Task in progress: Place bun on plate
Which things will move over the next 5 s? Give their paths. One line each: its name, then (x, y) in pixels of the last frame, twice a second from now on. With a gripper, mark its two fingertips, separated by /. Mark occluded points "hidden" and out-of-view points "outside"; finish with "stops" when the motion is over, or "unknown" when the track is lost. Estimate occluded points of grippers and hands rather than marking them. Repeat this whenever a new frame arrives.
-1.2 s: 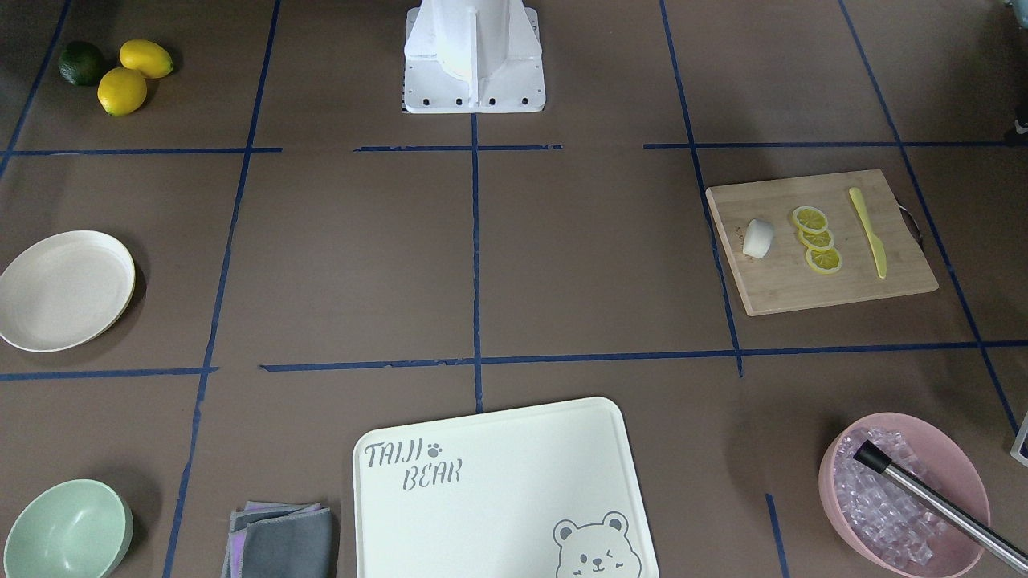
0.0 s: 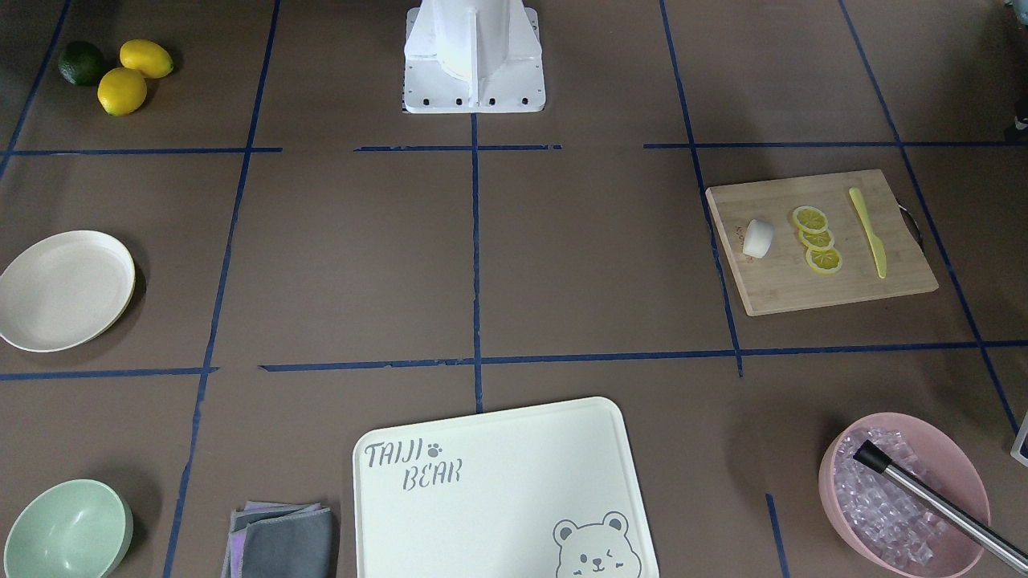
round white plate: (64, 291) (64, 291) (64, 291) (64, 291) (85, 284) (107, 277) (129, 271) (278, 268) (442, 267) (467, 264) (474, 264)
robot's right gripper: outside outside outside (20, 286)/outside (38, 287)/outside (30, 290)/(20, 290) (62, 276)/(59, 276) (249, 252)/(246, 252) (392, 259)/(390, 260) (415, 259)/(413, 260) (426, 253)/(403, 255)

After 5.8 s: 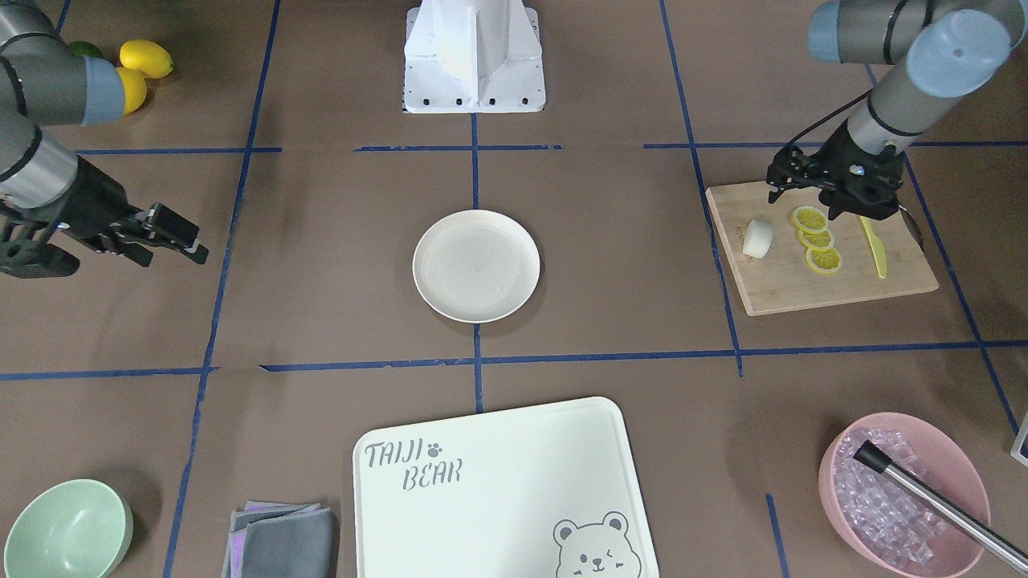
small white bun: (758, 239) (758, 239) (758, 239) (749, 238) (730, 235) (712, 233) (517, 205) (489, 221) (483, 242) (477, 263) (475, 267)
robot's left gripper: (841, 193)/(783, 179) (792, 217)/(737, 202) (791, 226)/(737, 211) (791, 226)/(743, 214) (771, 224)/(752, 219) (685, 209)/(674, 206) (508, 188)/(498, 186) (478, 237)/(468, 236) (485, 254)/(472, 253) (498, 254)/(461, 253) (538, 268)/(490, 269)
robot's right gripper: (201, 258)/(152, 262) (155, 255)/(104, 262) (154, 254)/(103, 261) (154, 254)/(103, 260) (153, 252)/(102, 259) (150, 251)/(99, 258) (142, 238)/(91, 245) (141, 237)/(90, 244) (142, 237)/(91, 244) (142, 237)/(91, 244) (115, 240)/(65, 247)

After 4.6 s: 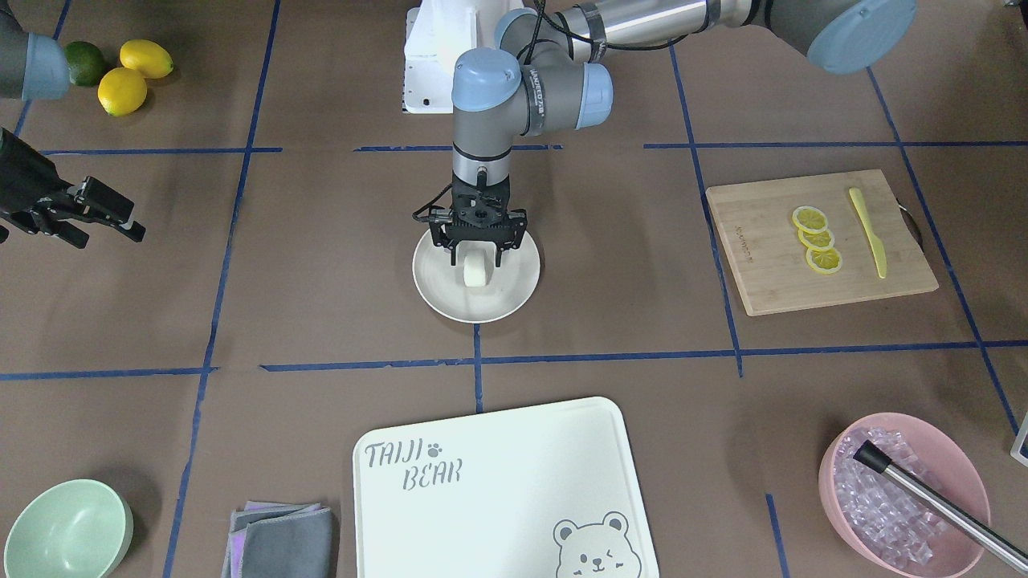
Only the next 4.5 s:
robot's left gripper: (502, 254)/(459, 254) (559, 270)/(510, 270) (782, 259)/(728, 251) outside/(990, 193) outside outside outside outside outside outside
robot's right gripper: (142, 237)/(91, 244) (101, 241)/(51, 248) outside outside outside outside outside outside outside outside

